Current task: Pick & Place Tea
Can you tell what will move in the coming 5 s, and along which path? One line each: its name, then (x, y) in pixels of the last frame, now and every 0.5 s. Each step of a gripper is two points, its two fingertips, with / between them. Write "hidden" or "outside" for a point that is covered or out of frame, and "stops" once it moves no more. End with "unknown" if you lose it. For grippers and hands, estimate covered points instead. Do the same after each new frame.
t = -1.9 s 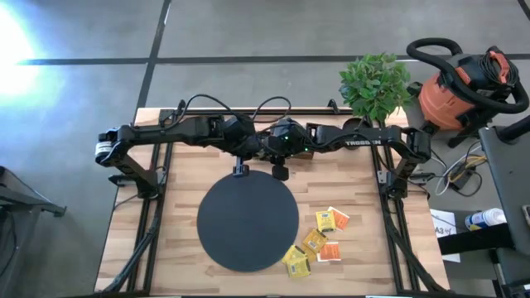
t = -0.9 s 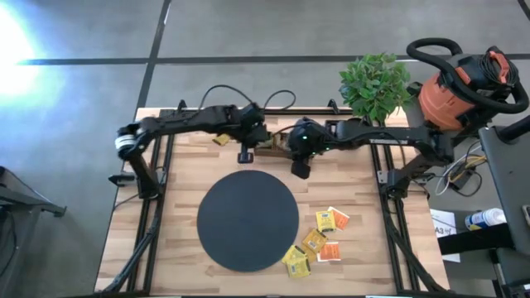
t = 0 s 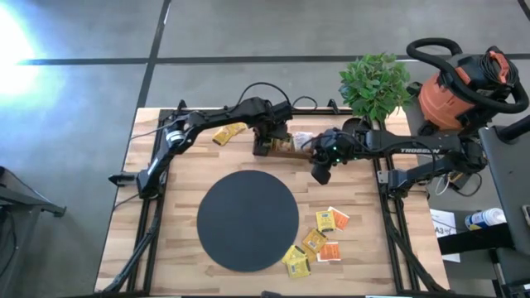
yellow tea bag with black label: (223, 137) (223, 137) (223, 137) (223, 137) (223, 137) (223, 137) (223, 137) (223, 137) (224, 137) (228, 149) (230, 158)
robot's left gripper: (266, 139)/(266, 139) (265, 142)/(265, 142) (269, 140)/(269, 142) (267, 121)/(267, 127) (245, 118)/(248, 123) (247, 152)/(250, 157) (227, 153)/(231, 157) (216, 130)/(221, 131) (216, 135)/(220, 137) (221, 150)/(225, 153) (224, 143)/(229, 145)
robot's right gripper: (310, 162)/(311, 159) (309, 163)/(311, 160) (309, 163)/(310, 159) (309, 163)/(310, 160) (309, 163)/(310, 160) (314, 178)/(315, 175) (318, 185)/(319, 182) (311, 182)/(311, 179) (300, 173)/(301, 171) (297, 170)/(298, 168) (280, 173)/(281, 171)

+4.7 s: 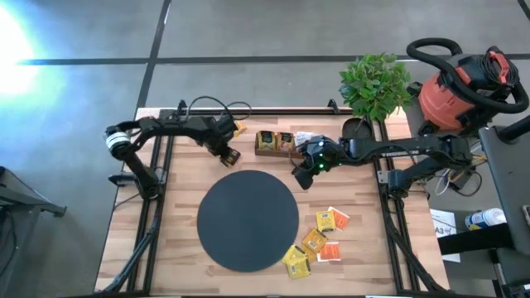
yellow tea bag with black label: (229, 157) (230, 158) (230, 160) (232, 160) (231, 159) (233, 160) (236, 161) (239, 162) (242, 163) stops
robot's left gripper: (224, 155)/(228, 158) (219, 142)/(224, 144) (219, 156)/(224, 158) (219, 157)/(224, 158) (222, 149)/(227, 149) (225, 155)/(229, 155) (230, 159)/(233, 159) (228, 154)/(232, 154) (237, 157)/(240, 157) (240, 152)/(243, 152) (237, 151)/(240, 153)
robot's right gripper: (292, 173)/(293, 171) (266, 168)/(267, 166) (245, 167)/(246, 165) (239, 164)/(241, 162) (241, 165)/(242, 163) (240, 166)/(242, 164) (245, 168)/(246, 166) (245, 167)/(246, 164) (245, 167)/(246, 164) (244, 162)/(245, 159) (248, 173)/(249, 171)

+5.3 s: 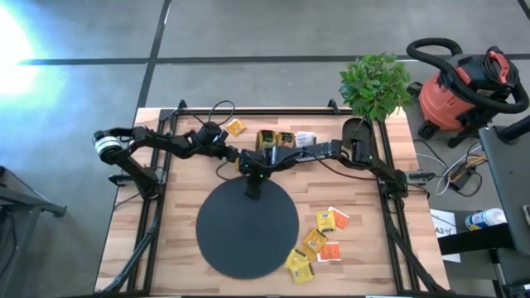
yellow tea bag with black label: (243, 165) hidden hidden hidden hidden hidden hidden hidden hidden hidden (232, 169)
robot's left gripper: (237, 154)/(240, 155) (239, 150)/(242, 151) (238, 151)/(241, 152) (240, 157)/(243, 158) (242, 160)/(245, 160) (243, 163)/(246, 163) (241, 159)/(243, 159) (239, 157)/(242, 157) (230, 161)/(232, 162) (228, 160)/(230, 161) (217, 169)/(220, 171)
robot's right gripper: (249, 184)/(249, 181) (244, 176)/(245, 173) (244, 170)/(245, 167) (247, 172)/(248, 169) (246, 171)/(247, 169) (245, 168)/(245, 165) (239, 168)/(240, 165) (240, 165)/(241, 162) (239, 156)/(240, 153) (237, 156)/(237, 153) (240, 170)/(242, 167)

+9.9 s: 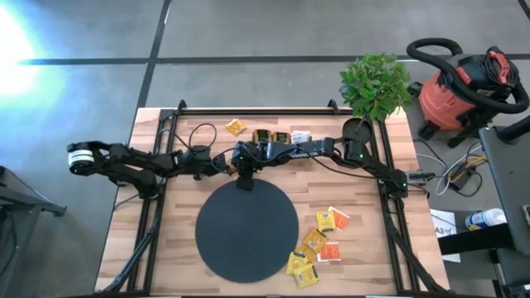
yellow tea bag with black label: (234, 170) (233, 168) (241, 150) (265, 138) (279, 138) (279, 139) (277, 142) (277, 142) (277, 142) (278, 141) (280, 139)
robot's left gripper: (228, 168)/(228, 168) (229, 168)/(229, 168) (238, 145)/(238, 145) (258, 135)/(258, 135) (275, 131)/(275, 131) (274, 133)/(274, 133) (271, 136)/(271, 136) (274, 136)/(274, 136) (273, 139)/(273, 139) (278, 136)/(278, 136) (278, 134)/(278, 135)
robot's right gripper: (238, 172)/(239, 169) (238, 166)/(239, 162) (258, 126)/(260, 122) (291, 124)/(293, 122) (313, 131)/(316, 129) (301, 140)/(303, 138) (286, 141)/(288, 134) (283, 143)/(286, 135) (282, 144)/(284, 139) stops

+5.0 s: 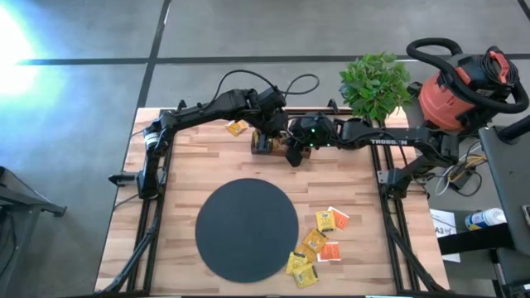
robot's left gripper: (278, 134)/(278, 135) (272, 123)/(272, 129) (269, 121)/(271, 125) (271, 122)/(272, 124) (271, 124)/(271, 126) (270, 120)/(270, 123) (273, 124)/(273, 127) (275, 125)/(275, 125) (275, 121)/(275, 121) (276, 135)/(276, 135) (277, 139)/(277, 139)
robot's right gripper: (282, 142)/(282, 142) (283, 138)/(283, 138) (283, 136)/(283, 136) (279, 136)/(279, 136) (280, 132)/(280, 132) (280, 132)/(280, 132) (280, 131)/(280, 131) (280, 131)/(280, 131) (281, 138)/(285, 136) (297, 144)/(302, 141) (300, 140)/(306, 137)

